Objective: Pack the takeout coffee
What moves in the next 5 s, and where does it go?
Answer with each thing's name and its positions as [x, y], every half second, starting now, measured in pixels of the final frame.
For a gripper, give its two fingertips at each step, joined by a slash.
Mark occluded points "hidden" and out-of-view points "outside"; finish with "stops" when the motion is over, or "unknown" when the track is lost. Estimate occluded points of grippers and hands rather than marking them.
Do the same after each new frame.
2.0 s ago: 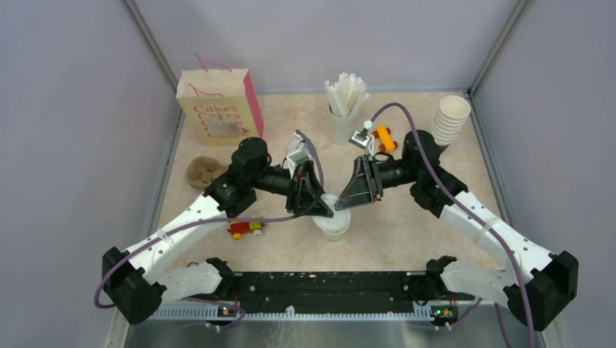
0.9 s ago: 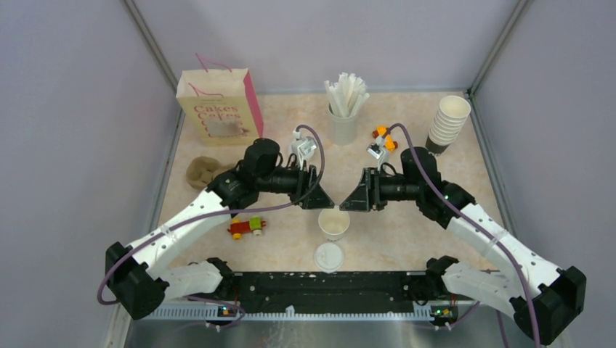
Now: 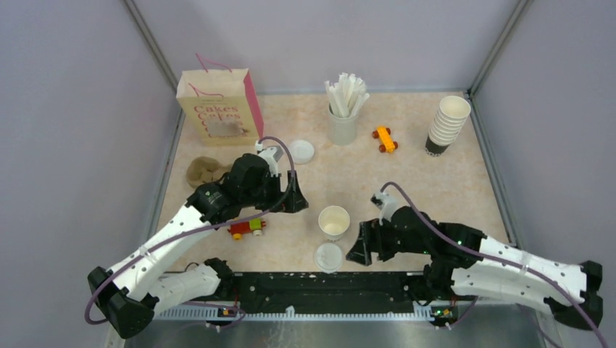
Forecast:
white plastic cup lid: [329, 257] [329, 257] hidden hidden hidden hidden hidden [318, 271] [321, 246] [332, 209] [331, 211]
robot's left gripper: [282, 202]/[307, 203] [246, 196]/[276, 194] [239, 195]/[270, 194] [238, 195]/[268, 194] [236, 198]/[266, 196] [235, 200]/[265, 198] [235, 201]/[265, 198] [234, 201]/[264, 198] [230, 203]/[259, 198] [263, 205]/[289, 202] [263, 195]/[283, 183]
robot's right gripper: [347, 254]/[364, 248] [315, 262]/[340, 251] [314, 262]/[341, 254] [315, 262]/[342, 254] [319, 262]/[345, 254] [316, 258]/[342, 251] [316, 257]/[339, 250] [312, 267]/[333, 258] [298, 236]/[319, 227] [325, 208]/[346, 198] [324, 214]/[344, 201]

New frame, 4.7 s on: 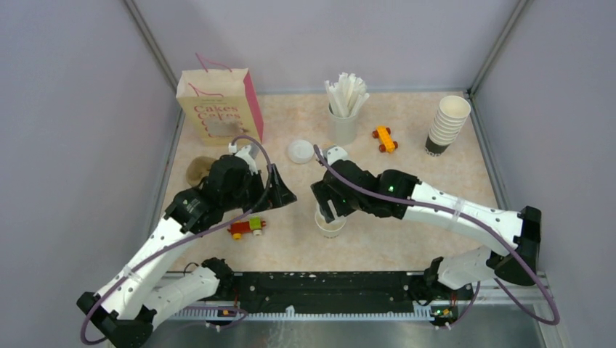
robot's left gripper: [271, 202]/[295, 196] [264, 196]/[282, 184] [266, 200]/[284, 188] [267, 200]/[284, 188] [271, 203]/[287, 193] [271, 204]/[288, 194] [278, 208]/[292, 199] [303, 215]/[319, 210] [310, 210]/[323, 206] [310, 213]/[322, 210] [311, 213]/[321, 212]
robot's right gripper: [323, 209]/[345, 197] [322, 217]/[342, 203] [321, 220]/[340, 204] [322, 222]/[340, 206] [320, 221]/[341, 204] [319, 220]/[341, 203] [328, 194]/[348, 187] [341, 201]/[356, 199] [339, 204]/[351, 203] [338, 212]/[346, 212] [336, 214]/[342, 214]

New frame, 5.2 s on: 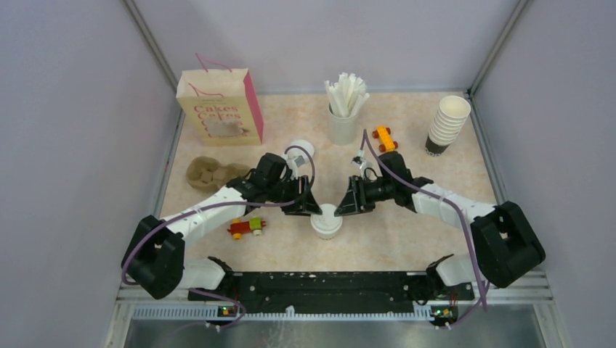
robot's left gripper: [311, 213]/[321, 212] [311, 215]/[322, 213] [312, 216]/[323, 215] [314, 218]/[325, 217] [315, 219]/[326, 218] [315, 221]/[325, 219] [312, 224]/[323, 220] stops
robot's right gripper: [336, 214]/[342, 214] [340, 203]/[347, 203] [340, 201]/[348, 203] [341, 215]/[350, 217] [340, 223]/[345, 224] [340, 222]/[345, 222] [336, 216]/[342, 215] [340, 206]/[351, 207] [335, 225]/[345, 227] [335, 236]/[347, 239] [331, 235]/[341, 238]

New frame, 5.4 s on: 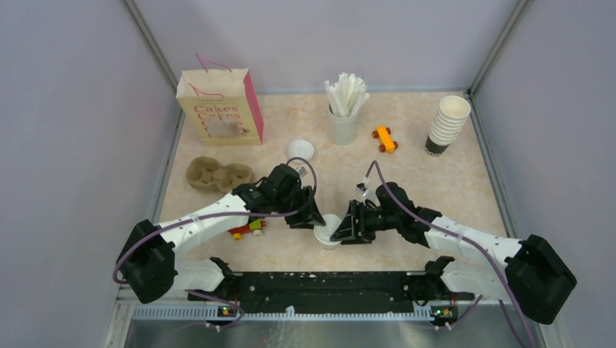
white plastic cup lid: [328, 229] [329, 229] [332, 232] [332, 232] [332, 232] [335, 232] [335, 232] [335, 232] [335, 232] [335, 232] [351, 225]
white paper coffee cup: [328, 233] [329, 233] [332, 235] [332, 236] [332, 236] [335, 236] [335, 236] [335, 236] [335, 236] [335, 236] [350, 229]
robot's left gripper: [314, 227]/[325, 224] [315, 228]/[325, 225] [312, 229]/[327, 226] [318, 211]/[333, 208] [306, 227]/[314, 226] [308, 232]/[318, 230] [281, 199]/[308, 195] [243, 193]/[269, 186] [238, 191]/[266, 185] stops
robot's right gripper: [332, 239]/[341, 242] [335, 241]/[341, 243] [335, 230]/[347, 233] [341, 215]/[352, 217] [336, 214]/[344, 216] [338, 217]/[351, 219] [326, 213]/[349, 207] [323, 229]/[348, 218] [321, 233]/[346, 219] [323, 236]/[347, 223] [326, 232]/[347, 221]

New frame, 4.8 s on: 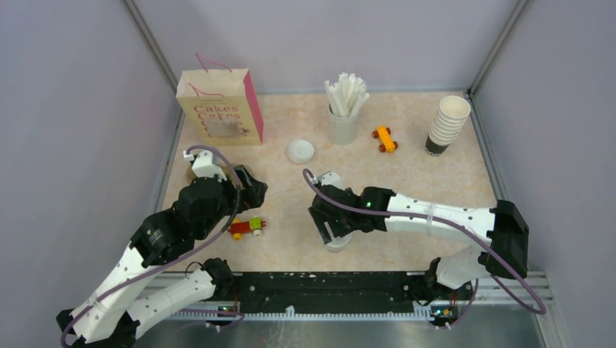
white plastic cup lid: [335, 232] [382, 212] [429, 193] [446, 187] [445, 188] [445, 188] [445, 188] hidden hidden hidden hidden
white paper coffee cup: [335, 236] [381, 217] [427, 198] [443, 192] [442, 193] [442, 193] [442, 193] hidden hidden hidden hidden
robot's left gripper: [238, 190]/[266, 184] [238, 190]/[267, 184] [244, 193]/[272, 189] [249, 198]/[276, 195] [245, 199]/[272, 197] [252, 196]/[281, 196] [251, 159]/[282, 155] [178, 126]/[199, 105] [170, 103]/[177, 80] [187, 105]/[189, 87] [195, 103]/[197, 90]
robot's right gripper: [325, 233]/[346, 222] [351, 205]/[374, 200] [415, 180]/[439, 186] [438, 175]/[462, 186] [436, 173]/[464, 187] [413, 160]/[442, 172] [409, 191]/[437, 199] [398, 196]/[421, 203] stops

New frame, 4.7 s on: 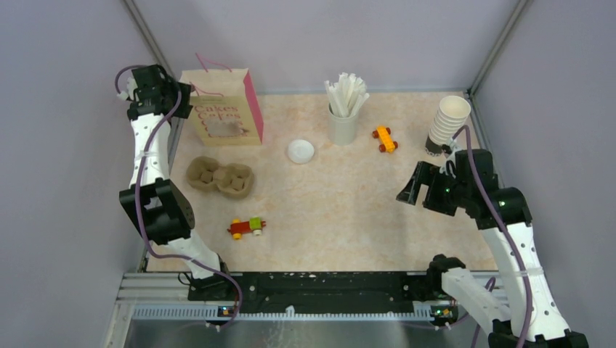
tan and pink paper bag: [221, 107] [225, 107] [225, 107] [225, 107] [227, 106] [225, 101] [222, 95] [259, 117] [307, 165] [341, 204] [352, 204]
robot's left gripper: [190, 104]/[192, 88] [197, 102]/[198, 90] [170, 82]/[181, 64] [173, 86]/[190, 76] [176, 92]/[194, 83] [191, 87]/[191, 87] [196, 61]/[196, 61] [214, 66]/[214, 66] [285, 120]/[285, 120] [338, 160]/[338, 160] [351, 145]/[357, 152]
robot's right gripper: [398, 196]/[422, 203] [398, 195]/[423, 201] [399, 195]/[423, 201] [399, 197]/[423, 202] [400, 198]/[424, 205] [401, 199]/[425, 205] [398, 157]/[421, 164] [401, 146]/[424, 152] [408, 164]/[431, 168] [411, 170]/[434, 176] [415, 171]/[439, 177]

